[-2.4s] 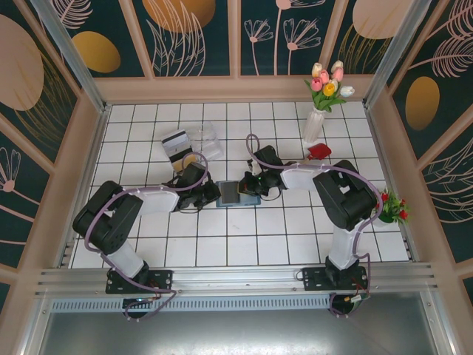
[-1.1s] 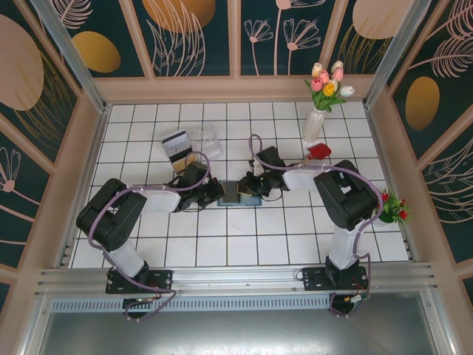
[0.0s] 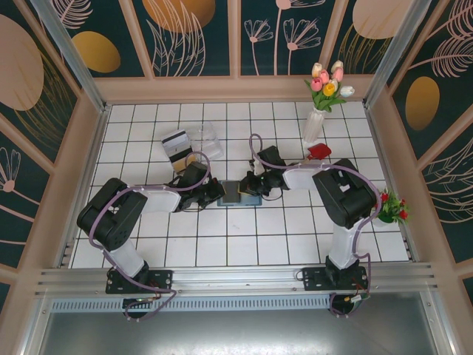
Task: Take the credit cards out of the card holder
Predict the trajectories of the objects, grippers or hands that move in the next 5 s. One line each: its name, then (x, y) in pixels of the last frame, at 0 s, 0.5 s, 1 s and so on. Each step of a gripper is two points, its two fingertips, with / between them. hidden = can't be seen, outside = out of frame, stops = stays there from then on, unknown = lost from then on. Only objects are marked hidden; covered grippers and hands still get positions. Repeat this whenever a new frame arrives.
black credit card: (233, 192) (243, 192) (247, 175) (247, 153) (246, 144) (243, 142) (226, 130) (203, 128) (190, 141) (184, 149) (183, 150)
robot's left gripper: (224, 193)/(224, 193) (223, 193)/(225, 192) (221, 170)/(233, 164) (222, 156)/(236, 147) (235, 148)/(239, 144) (239, 146)/(239, 146) (227, 131)/(227, 131) (198, 131)/(198, 131) (188, 143)/(188, 143) (185, 150)/(185, 150) (181, 152)/(182, 152)
robot's right gripper: (236, 194)/(236, 194) (246, 194)/(246, 194) (251, 178)/(252, 178) (252, 162)/(252, 162) (251, 154)/(251, 154) (249, 154)/(249, 154) (249, 150)/(255, 151) (260, 150)/(273, 152) (264, 154)/(277, 156) stops

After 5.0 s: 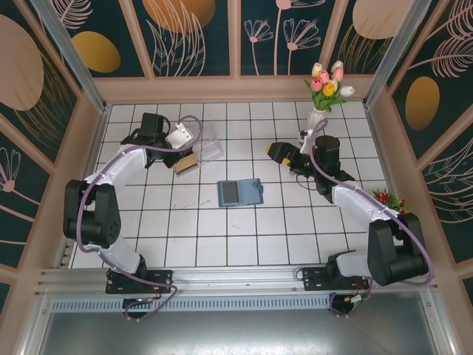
robot's left gripper: (182, 152)/(182, 152) (182, 156)/(182, 156) (180, 154)/(181, 157) (178, 153)/(179, 154) (179, 145)/(179, 145) (180, 150)/(181, 150) (184, 152)/(184, 152) (184, 150)/(185, 150) (182, 151)/(182, 151) (180, 147)/(183, 152) (179, 137)/(183, 143)

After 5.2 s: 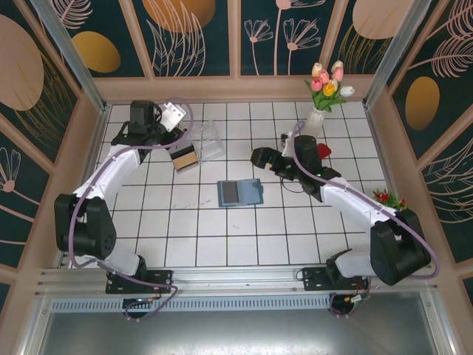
robot's left gripper: (172, 122)/(181, 130) (130, 124)/(159, 122) (127, 151)/(153, 139) (147, 166)/(166, 151) (155, 168)/(173, 153) (161, 170)/(178, 156) (184, 179)/(193, 171) (212, 193)/(215, 190) (222, 197)/(224, 195) stops
robot's right gripper: (247, 163)/(263, 165) (220, 187)/(241, 185) (217, 196)/(236, 192) (219, 198)/(238, 193) (217, 198)/(236, 194) (219, 197)/(236, 193) (220, 194)/(235, 193) stops

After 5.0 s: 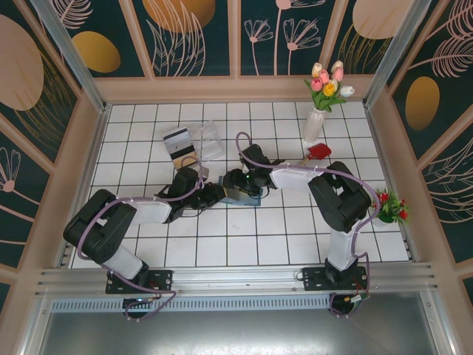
robot's left gripper: (225, 196)/(227, 194) (227, 197)/(229, 195) (228, 197)/(231, 195) (234, 192)/(239, 189) (240, 195)/(248, 190) (225, 184)/(234, 179) (224, 189)/(225, 189) (222, 194)/(222, 194) stops
robot's right gripper: (221, 191)/(234, 194) (220, 191)/(234, 193) (219, 185)/(234, 188) (232, 178)/(247, 183) (241, 171)/(257, 176) (237, 177)/(250, 181) (234, 184)/(239, 186) (232, 191)/(237, 192) (228, 193)/(232, 194) (231, 193)/(232, 193) (240, 189)/(241, 189)

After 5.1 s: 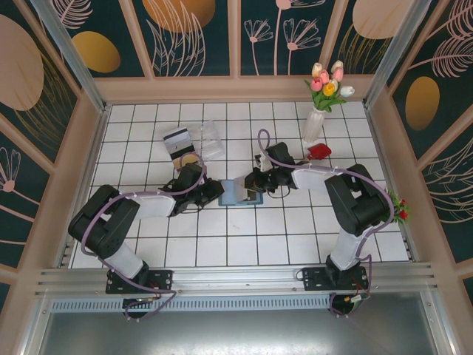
pale pink credit card: (241, 189) (237, 189) (238, 189) (244, 182) (246, 166) (242, 149) (235, 136) (229, 123) (213, 120) (190, 121) (167, 123)
robot's left gripper: (221, 192)/(224, 190) (232, 191)/(232, 191) (231, 194)/(231, 194) (228, 193)/(230, 192) (215, 167)/(228, 159) (230, 156)/(236, 152) (238, 147)/(239, 146) (230, 131)/(231, 131) (200, 118)/(200, 118) (166, 126)/(166, 126) (165, 130)/(166, 130)
robot's right gripper: (240, 189)/(241, 190) (237, 190)/(237, 190) (237, 191)/(238, 192) (246, 184)/(247, 184) (247, 172)/(247, 173) (245, 160)/(245, 160) (244, 155)/(244, 156) (246, 156)/(249, 156) (253, 155)/(261, 154) (252, 156)/(260, 157) (250, 156)/(259, 158)

